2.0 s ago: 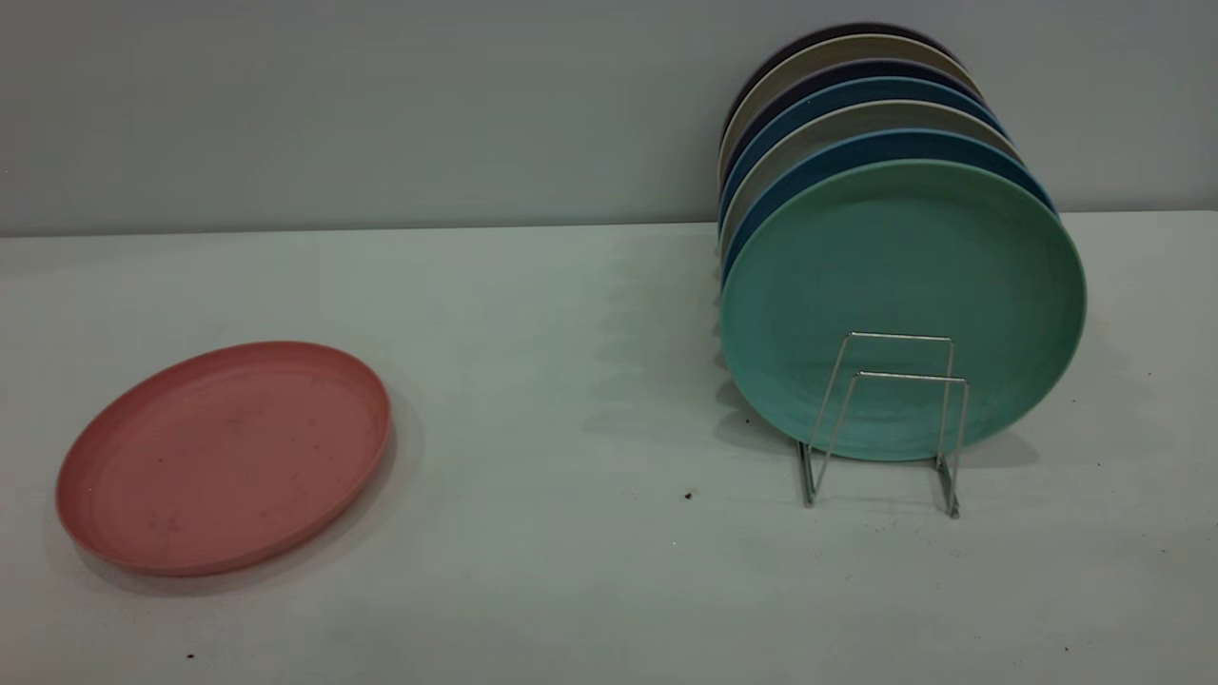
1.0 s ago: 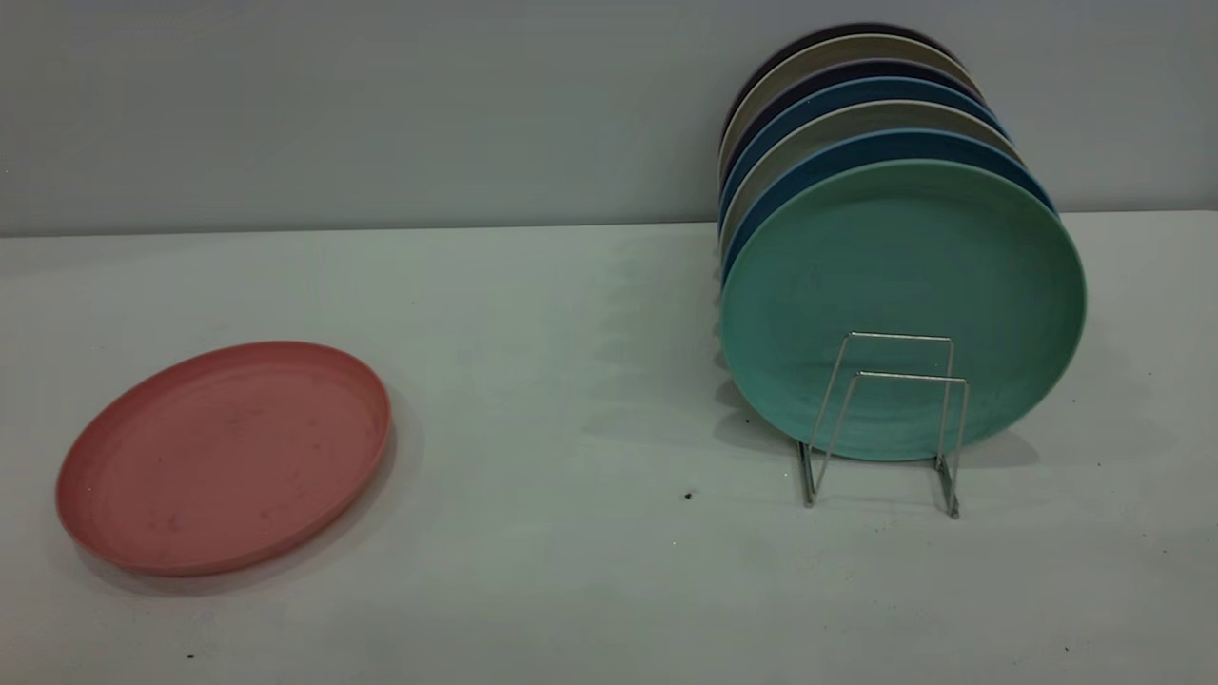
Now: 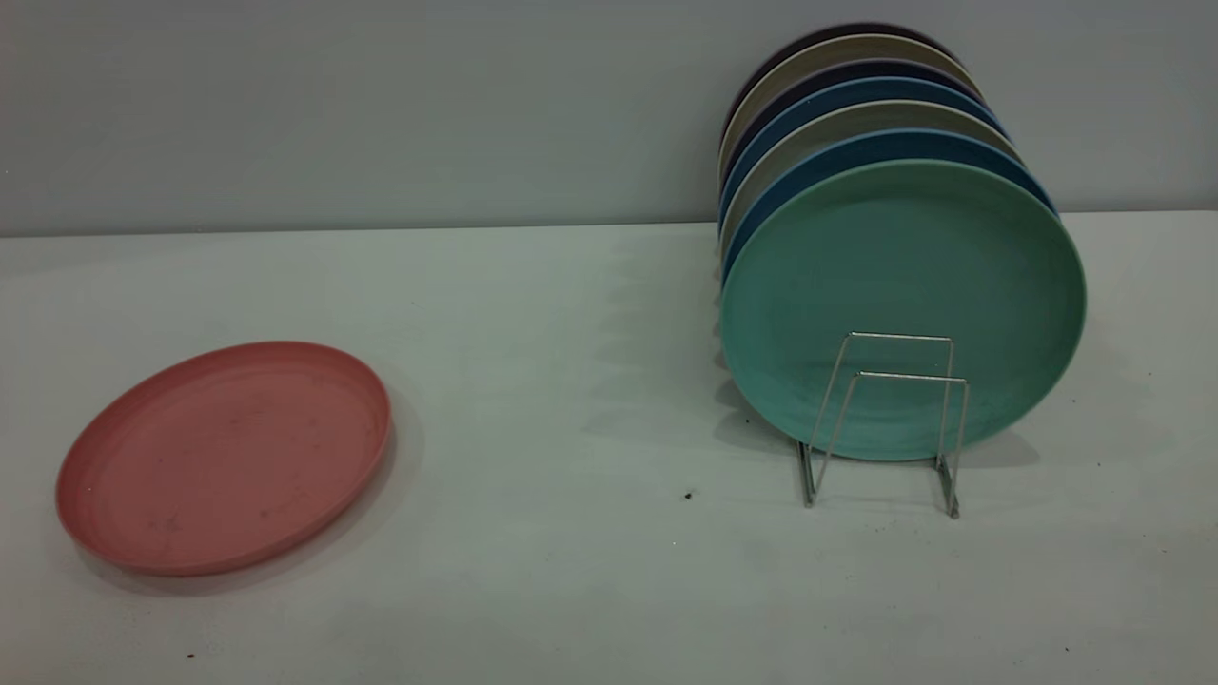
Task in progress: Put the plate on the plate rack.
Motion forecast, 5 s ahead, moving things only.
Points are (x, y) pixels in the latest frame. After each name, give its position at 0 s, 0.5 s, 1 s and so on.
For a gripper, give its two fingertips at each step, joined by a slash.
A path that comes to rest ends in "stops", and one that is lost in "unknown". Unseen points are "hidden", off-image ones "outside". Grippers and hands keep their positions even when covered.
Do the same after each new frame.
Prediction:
pink plate: (225, 459) (225, 459) (225, 459) (225, 459) (225, 459) (225, 459) (225, 459) (225, 459) (225, 459) (244, 465) (308, 495)
robot's left gripper: outside outside outside outside outside outside/(80, 379) outside/(44, 391) (17, 515)/(84, 465) (53, 548)/(115, 496) (91, 534)/(131, 496) (116, 523)/(117, 522)

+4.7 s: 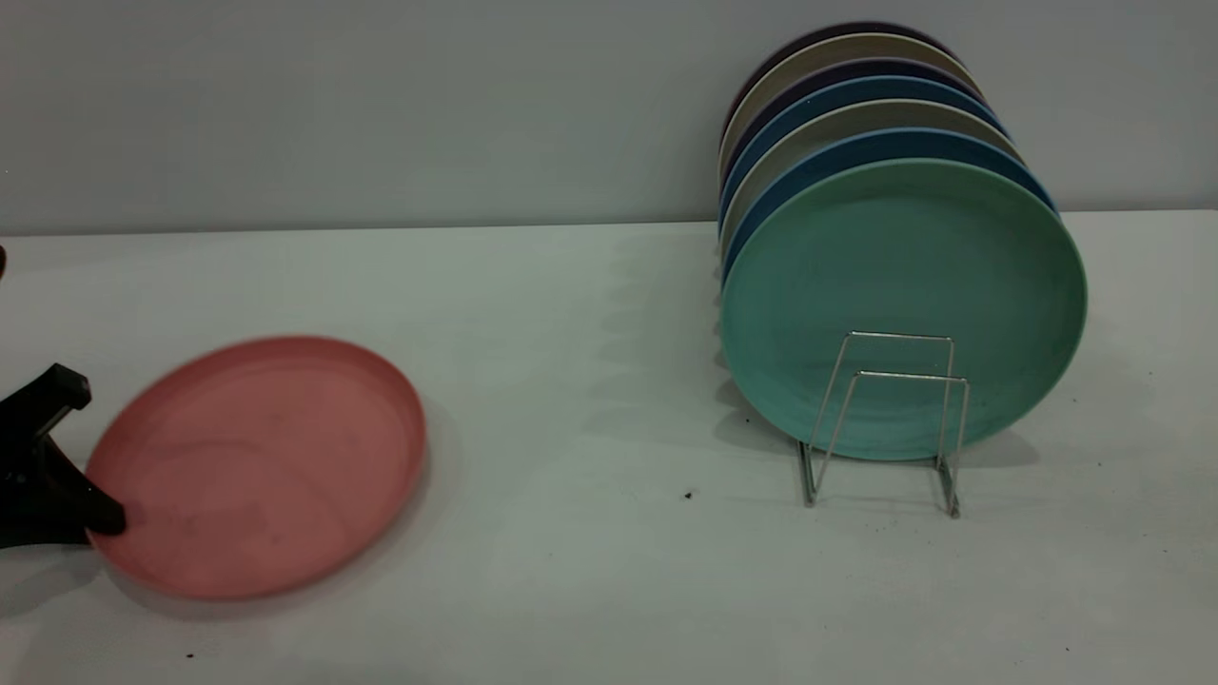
pink plate: (255, 468) (349, 517) (430, 533) (471, 452) (588, 521) (627, 456) (653, 448) (674, 445) (721, 459) (792, 441) (828, 344)
robot's left gripper: (110, 517)/(115, 513) (133, 532)/(134, 531) (294, 550)/(296, 549) (324, 416)/(325, 415) (435, 454)/(437, 455) (465, 394)/(467, 394) (477, 387)/(478, 387) (495, 388)/(497, 387) (492, 408)/(511, 405) (372, 340)/(410, 325) (311, 325)/(350, 305)
robot's right gripper: outside outside (1194, 288)/outside (1012, 302)/(1063, 329) (922, 370)/(965, 399) (884, 418)/(921, 449) (769, 436)/(809, 458) (767, 455)/(782, 463) (809, 488)/(821, 492) (878, 442)/(889, 445) (904, 371)/(912, 369)

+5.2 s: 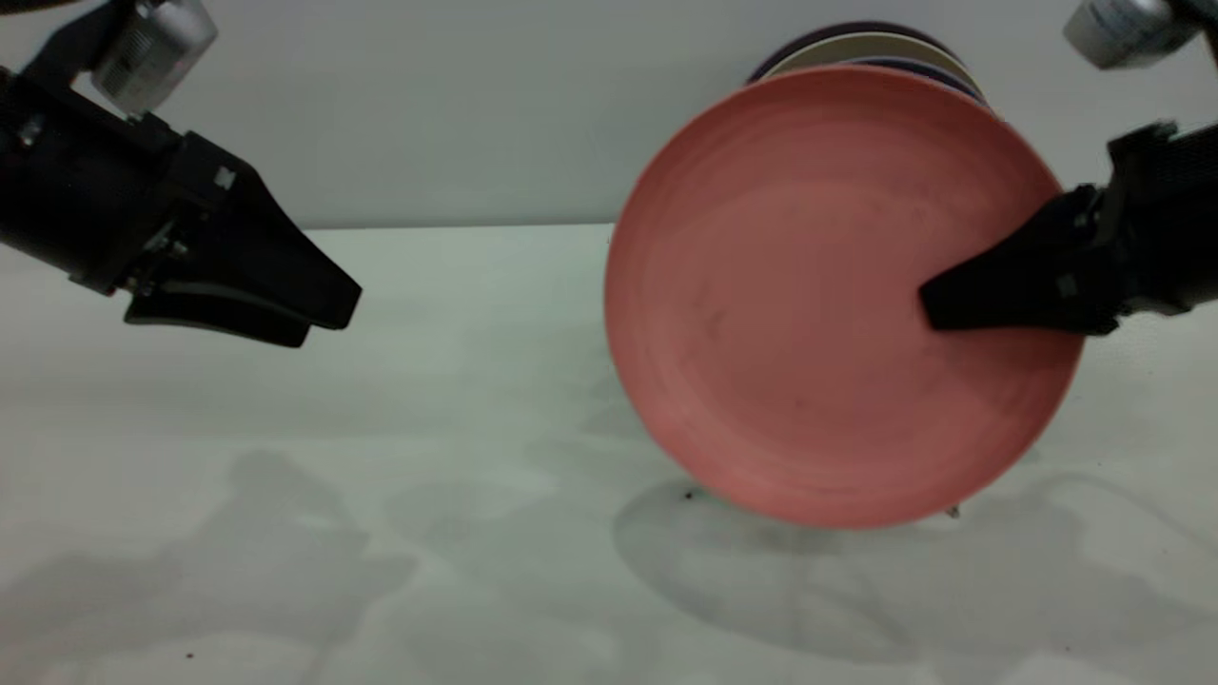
pink plate: (845, 297) (885, 286) (883, 200) (909, 178) (934, 156) (940, 180) (932, 220) (927, 276) (924, 322) (920, 341) (917, 348)
robot's left gripper: (310, 326)/(350, 306) (310, 326)/(350, 307) (306, 323)/(347, 305) (304, 322)/(345, 305) (304, 327)/(346, 309) (304, 327)/(346, 310) (304, 327)/(346, 310) (304, 327)/(346, 310) (304, 327)/(345, 310) (301, 325)/(344, 309) (285, 327)/(332, 310)
robot's right gripper: (931, 307)/(939, 302) (967, 274)/(974, 264) (964, 179)/(970, 166) (982, 161)/(986, 146) (1011, 110)/(1016, 94) (1015, 145)/(1019, 129) (1004, 195)/(1008, 180) (996, 196)/(1006, 164) (993, 201)/(1007, 159) (963, 221)/(985, 159) (1001, 155)/(1058, 126)

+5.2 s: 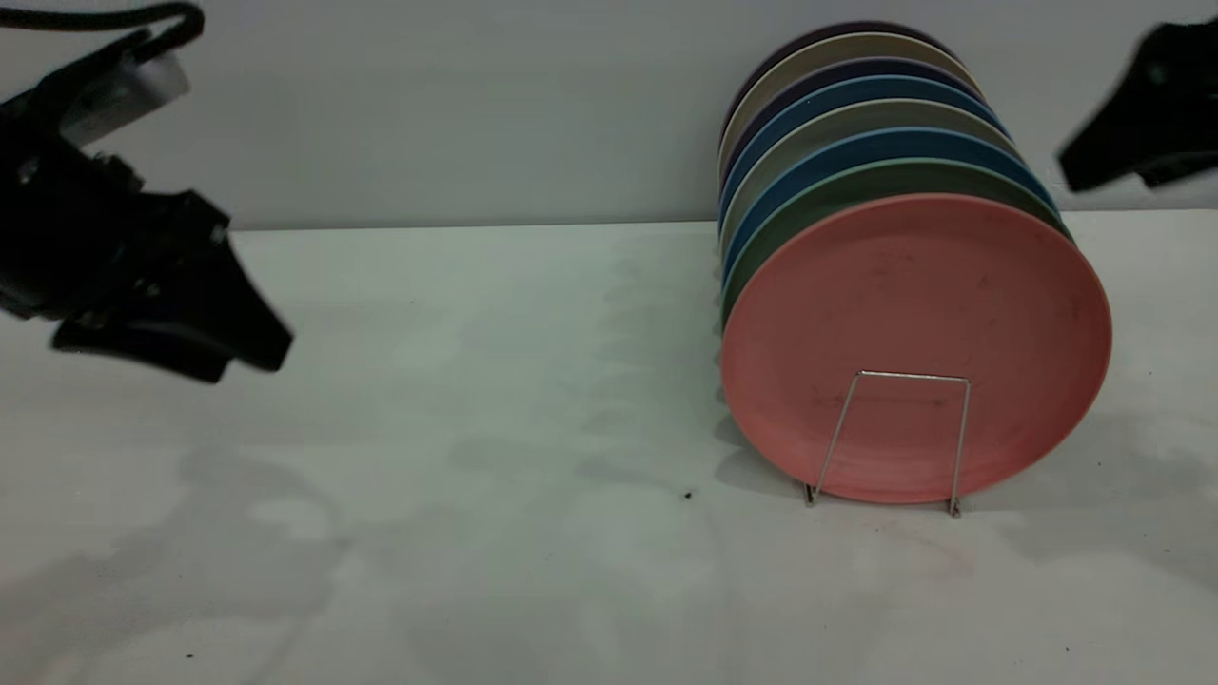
robot's left gripper: (234, 361)/(288, 348) outside/(22, 384) outside outside outside outside outside outside outside outside outside
robot's right gripper: (1067, 177)/(1134, 174) outside outside outside outside outside outside outside outside outside outside

